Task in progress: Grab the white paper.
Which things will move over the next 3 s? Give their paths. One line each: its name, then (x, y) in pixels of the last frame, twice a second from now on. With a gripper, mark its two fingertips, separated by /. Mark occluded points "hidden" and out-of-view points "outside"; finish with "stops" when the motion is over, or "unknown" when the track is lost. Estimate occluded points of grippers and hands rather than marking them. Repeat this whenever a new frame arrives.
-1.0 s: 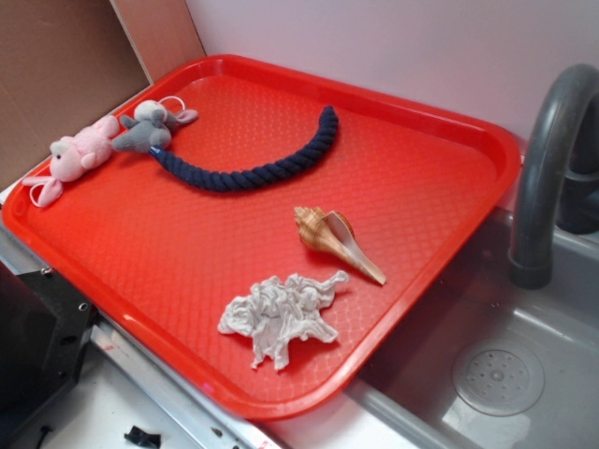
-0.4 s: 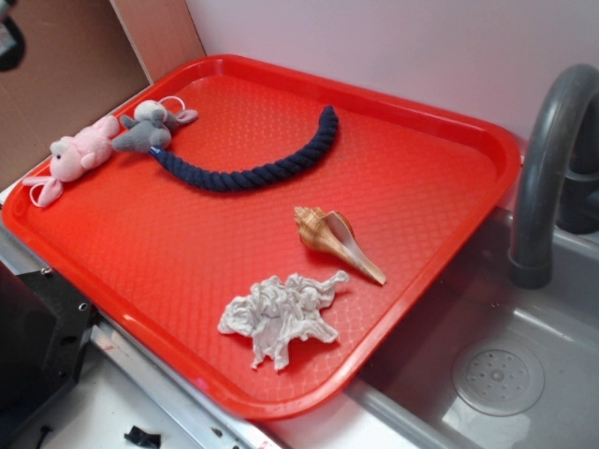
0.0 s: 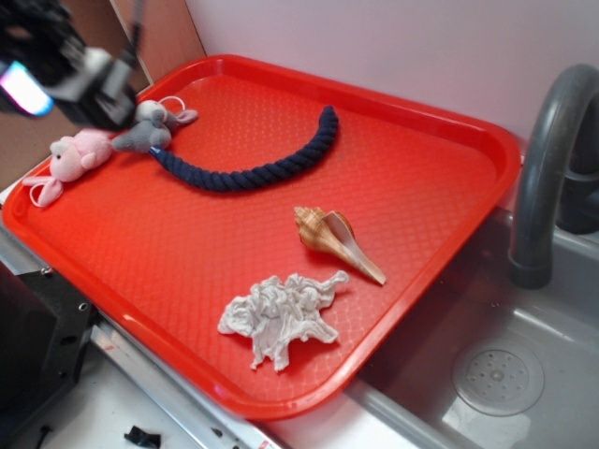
crumpled white paper: (282, 316) (280, 316) (279, 315) (281, 315) (281, 310) (210, 212) (97, 58)
robot's right gripper: (48, 89)/(116, 95) (179, 197)/(251, 214) (239, 287)/(307, 322) (250, 307)/(314, 344) (267, 311)/(307, 332) (216, 234)/(238, 242) (90, 81)/(111, 81)

